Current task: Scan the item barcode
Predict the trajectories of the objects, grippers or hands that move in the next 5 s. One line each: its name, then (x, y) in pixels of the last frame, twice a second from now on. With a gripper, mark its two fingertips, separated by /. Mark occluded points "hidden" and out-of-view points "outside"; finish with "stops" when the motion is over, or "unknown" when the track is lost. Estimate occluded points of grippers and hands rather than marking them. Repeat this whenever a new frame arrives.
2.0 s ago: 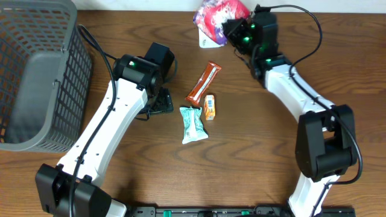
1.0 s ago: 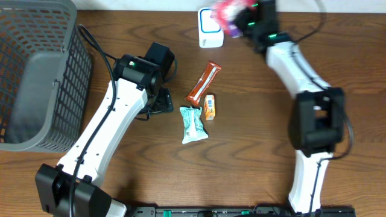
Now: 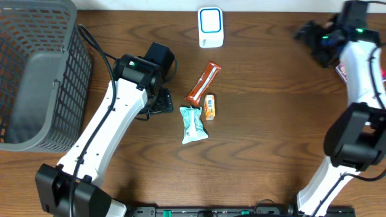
small orange box: (209, 107) (209, 107) (209, 107) (217, 110) (245, 90) (242, 92) hidden (242, 91) (236, 91) (226, 92) (225, 92)
robot's right gripper: (289, 36)/(308, 54) (222, 70)/(246, 79) (206, 98)/(230, 99) (218, 108)/(218, 108) (254, 86)/(254, 86) (237, 91)/(251, 92) (217, 97)/(244, 97) (254, 82)/(262, 83) (249, 88)/(249, 88) (228, 91)/(238, 93) (228, 88)/(243, 92)

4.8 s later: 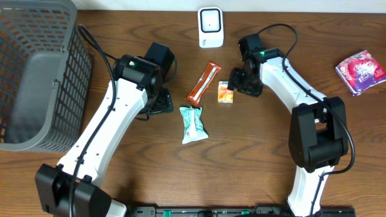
small orange box: (226, 92) (223, 93) (215, 82) (217, 73) (218, 55) (218, 31) (218, 7) hidden hidden hidden (314, 61)
robot's right gripper: (230, 88)/(245, 92) (224, 92)/(234, 96) (214, 91)/(214, 91) (220, 71)/(220, 71) (220, 70)/(220, 70) (222, 44)/(222, 44) (227, 13)/(227, 13) (221, 14)/(221, 14) (242, 19)/(242, 19) (337, 44)/(338, 44) (314, 54)/(340, 65)

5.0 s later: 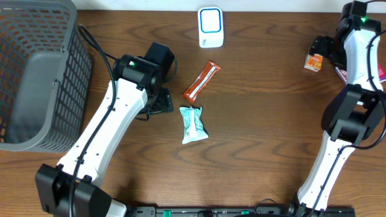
pink and purple pouch: (361, 72) (361, 72) (361, 72) (376, 77) stops
small orange box: (314, 61) (314, 61) (323, 63) (348, 75) stops
red snack bar: (201, 81) (201, 81) (201, 81) (201, 81) (201, 81) (201, 81) (201, 81) (218, 78) (260, 72) (252, 87) (258, 93)
robot's right gripper: (314, 54)/(340, 65) (299, 49)/(301, 49) (318, 62)/(319, 63) (337, 77)/(340, 78) (261, 60)/(278, 70) (203, 80)/(217, 88) (190, 89)/(198, 94) (214, 93)/(214, 93) (261, 87)/(261, 87) (247, 98)/(252, 97) (233, 83)/(251, 82)

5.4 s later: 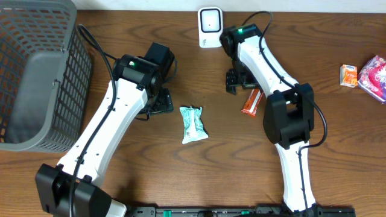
red snack bar: (258, 93) (259, 94) (244, 90) (226, 89) (231, 93) (246, 96) (250, 98) (241, 83) (220, 27) (209, 27) (244, 38)
robot's right gripper: (237, 94)/(260, 93) (251, 96)/(261, 96) (251, 99)/(251, 99) (220, 83)/(220, 83) (241, 93)/(242, 95) (255, 87)/(268, 95) (247, 95)/(261, 98) (246, 96)/(246, 96) (217, 28)/(217, 28) (206, 28)/(206, 28) (247, 40)/(247, 40)

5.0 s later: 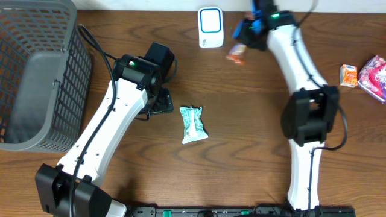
red snack bar: (244, 38) (335, 76) hidden (335, 77) stops
mint green packet: (193, 124) (193, 124) (193, 124) (193, 124) (194, 124) (198, 123) (213, 116) (228, 109) (239, 103) stops
robot's right gripper: (247, 40)/(247, 40) (326, 61)/(352, 73) (289, 60)/(312, 74) (208, 92)/(232, 94) (189, 112)/(203, 115) (196, 113)/(196, 113) (241, 84)/(241, 84) (255, 84)/(256, 84) (220, 81)/(241, 84) (231, 89)/(261, 85) (242, 112)/(242, 112)

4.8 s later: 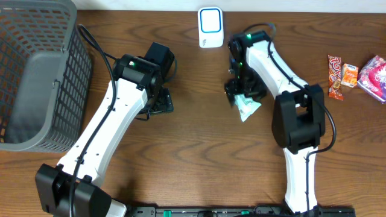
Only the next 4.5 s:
mint green packet: (244, 102) (247, 101) (269, 87) (253, 100) (255, 100) (255, 100) (255, 100) (252, 94) (250, 87) (253, 81)
robot's right gripper: (233, 107)/(252, 104) (248, 105)/(248, 105) (275, 90)/(277, 91) (231, 96)/(257, 99) (236, 83)/(266, 82) (244, 90)/(271, 91) (272, 104)/(272, 104) (260, 108)/(260, 108) (246, 95)/(246, 95) (247, 75)/(248, 75)

